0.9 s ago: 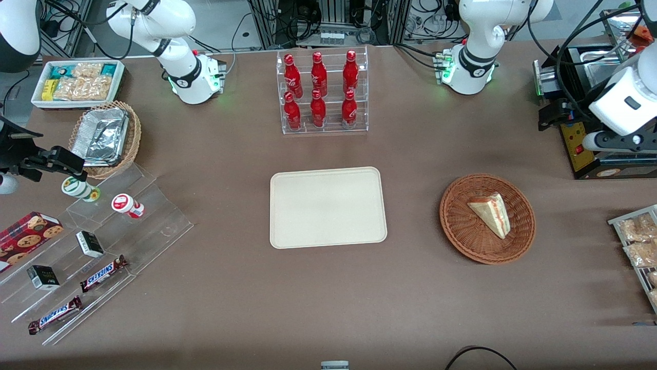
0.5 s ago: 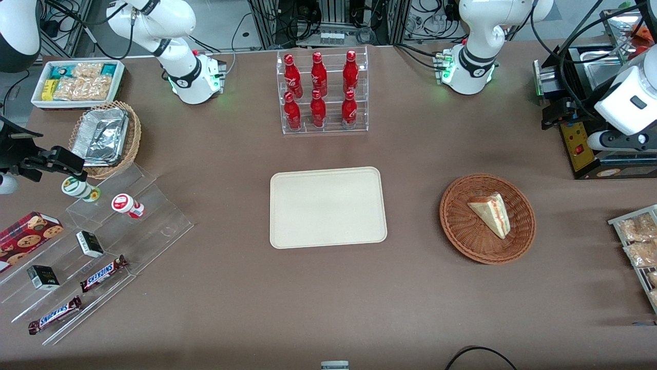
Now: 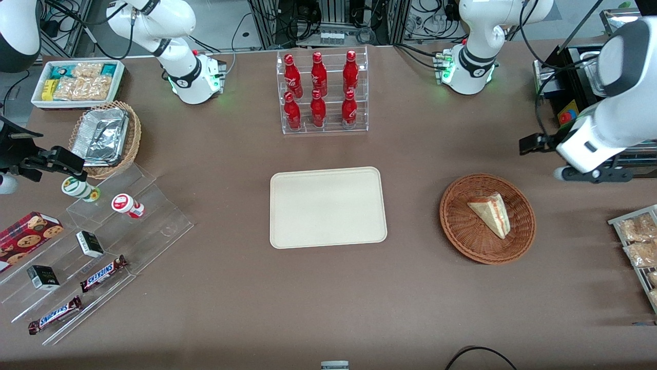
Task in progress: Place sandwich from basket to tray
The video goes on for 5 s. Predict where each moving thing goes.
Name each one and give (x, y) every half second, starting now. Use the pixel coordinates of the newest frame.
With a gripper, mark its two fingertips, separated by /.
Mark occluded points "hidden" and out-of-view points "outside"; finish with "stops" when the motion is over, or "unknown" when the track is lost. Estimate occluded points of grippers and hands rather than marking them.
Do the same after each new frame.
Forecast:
triangular sandwich: (492, 214) (492, 214) (492, 214) (492, 214) (492, 214) (492, 214) (477, 211) (452, 206) (417, 203) (372, 204) (346, 208)
gripper: (523, 151)/(560, 152) (500, 176)/(532, 177) (498, 198)/(523, 185) (492, 207)/(513, 189) (488, 211)/(507, 193) (482, 214)/(501, 196) (486, 205)/(493, 198) (467, 189)/(471, 187) (419, 183)/(424, 182) (368, 185)/(373, 184) (341, 192)/(345, 191)

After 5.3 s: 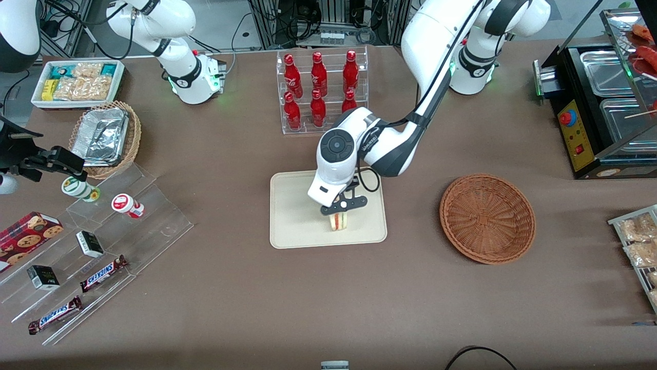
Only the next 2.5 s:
gripper: (334, 195)/(338, 194) (328, 191)/(332, 190) (329, 192)/(333, 191) (317, 196)/(340, 190) (322, 181)/(352, 174) (380, 188)/(414, 184)

